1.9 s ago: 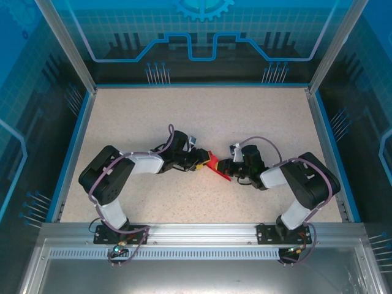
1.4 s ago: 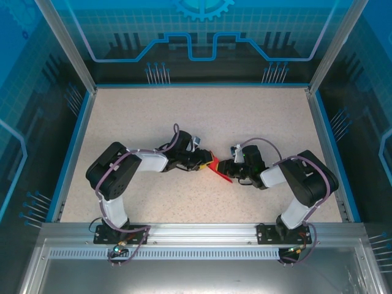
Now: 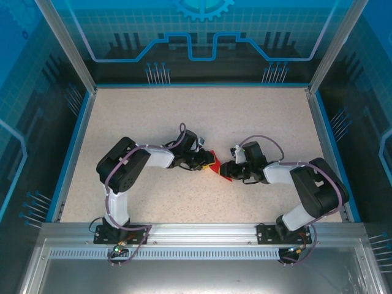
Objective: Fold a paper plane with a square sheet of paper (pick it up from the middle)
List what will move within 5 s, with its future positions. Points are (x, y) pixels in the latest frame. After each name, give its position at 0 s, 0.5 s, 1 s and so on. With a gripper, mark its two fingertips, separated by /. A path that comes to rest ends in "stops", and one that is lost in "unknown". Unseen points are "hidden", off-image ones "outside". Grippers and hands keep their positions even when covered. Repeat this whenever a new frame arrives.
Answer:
robot's right gripper: (219, 172)/(222, 172) (219, 167)/(223, 168) (222, 172)/(223, 172) (223, 175)/(224, 175) (222, 175)/(224, 175) (223, 175)/(226, 176) (226, 179)/(227, 180) (224, 180)/(227, 180) (222, 175)/(227, 174) (223, 176)/(224, 176) (221, 177)/(221, 177)

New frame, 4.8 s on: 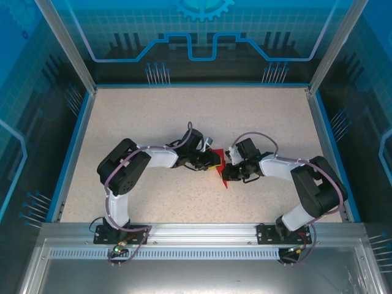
robot's right gripper: (222, 177)/(223, 177) (221, 178)/(222, 178) (222, 177)/(223, 178) (222, 178)/(223, 178) (222, 177)/(224, 178) (224, 182)/(226, 183) (226, 175)/(229, 176) (221, 176)/(222, 176) (221, 179)/(222, 180) (221, 181)/(222, 181) (225, 186)/(226, 186)

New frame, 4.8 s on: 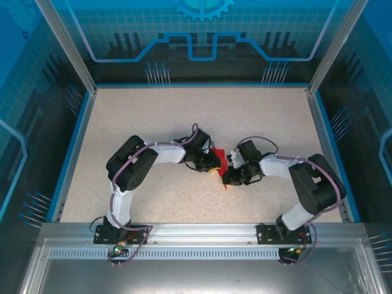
robot's left gripper: (217, 169)/(219, 168) (217, 169)/(219, 168) (217, 169)/(219, 168) (219, 163)/(223, 162) (217, 160)/(221, 160) (216, 161)/(219, 160) (212, 152)/(216, 152) (202, 140)/(206, 139) (200, 133)/(210, 131) (208, 155)/(226, 155) (213, 161)/(221, 161)
robot's right gripper: (223, 183)/(224, 184) (229, 191)/(231, 191) (220, 177)/(222, 177) (223, 181)/(224, 181) (223, 181)/(224, 181) (222, 181)/(224, 181) (222, 180)/(223, 180) (222, 179)/(223, 179) (217, 163)/(225, 164) (246, 156)/(262, 163) (250, 158)/(266, 166)

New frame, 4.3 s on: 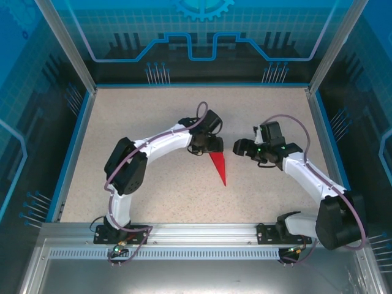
red paper plane: (218, 160) (219, 160) (220, 160) (220, 161) (219, 166) (218, 170) (219, 170) (219, 171) (219, 173) (220, 172) (220, 167)
robot's left gripper: (202, 150)/(218, 150) (213, 161)/(225, 161) (213, 162)/(215, 162) (213, 155)/(213, 155) (213, 169)/(213, 169) (212, 170)/(212, 170) (213, 170)/(213, 170) (212, 170)/(212, 170) (212, 171)/(212, 171) (193, 160)/(201, 156) (171, 163)/(189, 155)
robot's right gripper: (236, 149)/(250, 154) (250, 158)/(266, 166) (250, 158)/(265, 166) (239, 157)/(252, 163) (225, 166)/(232, 167) (220, 169)/(229, 170) (217, 169)/(225, 170) (217, 173)/(226, 174) (218, 178)/(223, 179) (224, 176)/(225, 176) (223, 177)/(226, 177)

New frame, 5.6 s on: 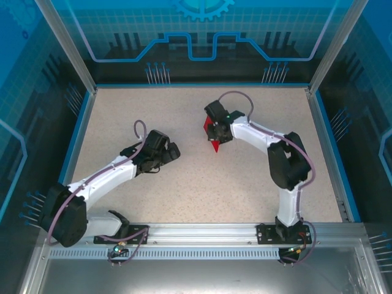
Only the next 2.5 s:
robot's left gripper: (154, 162)/(174, 152) (151, 161)/(171, 152) (148, 158)/(168, 150) (129, 140)/(151, 133) (115, 150)/(138, 145) (121, 141)/(142, 139)
robot's right gripper: (215, 137)/(216, 137) (214, 136)/(217, 136) (214, 138)/(218, 138) (222, 109)/(243, 112) (270, 144)/(293, 147) (264, 141)/(286, 142)

